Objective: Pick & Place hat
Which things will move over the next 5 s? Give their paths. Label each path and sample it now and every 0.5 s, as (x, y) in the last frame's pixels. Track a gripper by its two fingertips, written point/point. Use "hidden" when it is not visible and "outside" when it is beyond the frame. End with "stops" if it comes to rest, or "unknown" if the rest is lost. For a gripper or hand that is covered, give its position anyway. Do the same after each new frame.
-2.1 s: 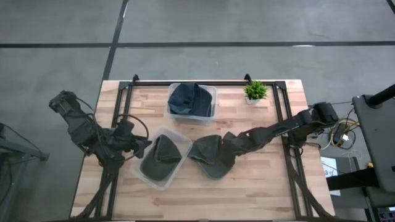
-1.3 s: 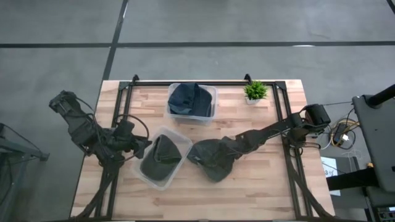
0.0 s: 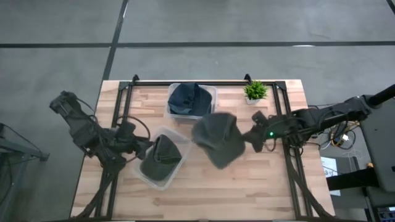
dark green cap: (218, 139) (207, 105) (189, 103) (174, 109) (172, 109) (175, 110) (165, 128) (162, 148) (162, 151) (161, 155) (161, 157)
robot's left gripper: (149, 140)/(155, 142) (163, 135)/(167, 138) (170, 130)/(175, 135) (169, 123)/(174, 128) (171, 124)/(171, 124) (171, 125)/(171, 125) (159, 138)/(159, 138) (153, 157)/(153, 157) (153, 161)/(153, 161) (153, 165)/(153, 165) (152, 165)/(153, 166)
robot's right gripper: (239, 140)/(239, 140) (224, 117)/(224, 117) (205, 115)/(205, 115) (196, 118)/(196, 118) (196, 118)/(196, 117) (199, 124)/(201, 120) (226, 132)/(229, 127) (226, 134)/(228, 129) stops

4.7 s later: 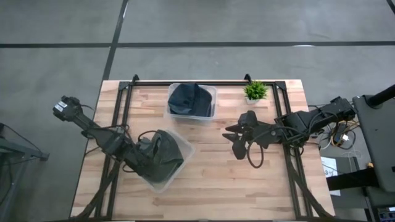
dark green cap: (161, 156) (161, 158) (161, 160) (161, 162) (161, 163) (160, 163) (159, 162) (158, 162) (157, 162) stops
clear plastic bin: (164, 160) (164, 162) (165, 163) (165, 165) (165, 166) (163, 165) (161, 165) (160, 165) (158, 165) stops
robot's left gripper: (152, 165)/(152, 165) (153, 165)/(154, 166) (156, 165)/(156, 165) (153, 169)/(153, 169) (152, 169)/(153, 170) (150, 167)/(152, 169) (143, 159)/(149, 164) (161, 140)/(167, 144) (160, 141)/(166, 146) (161, 148)/(167, 153) (158, 137)/(163, 141)

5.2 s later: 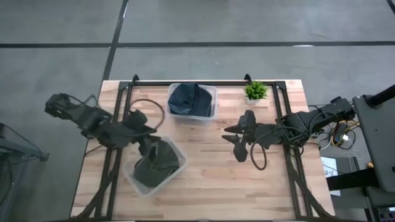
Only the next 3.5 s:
robot's left gripper: (158, 132)/(162, 138) (147, 124)/(148, 132) (141, 115)/(142, 122) (149, 129)/(148, 135) (141, 119)/(141, 125) (148, 126)/(148, 132) (150, 131)/(150, 138) (150, 135)/(149, 143)
robot's right gripper: (222, 136)/(224, 131) (244, 121)/(245, 115) (262, 130)/(261, 123) (263, 139)/(261, 134) (268, 137)/(266, 132) (256, 146)/(254, 141) stops

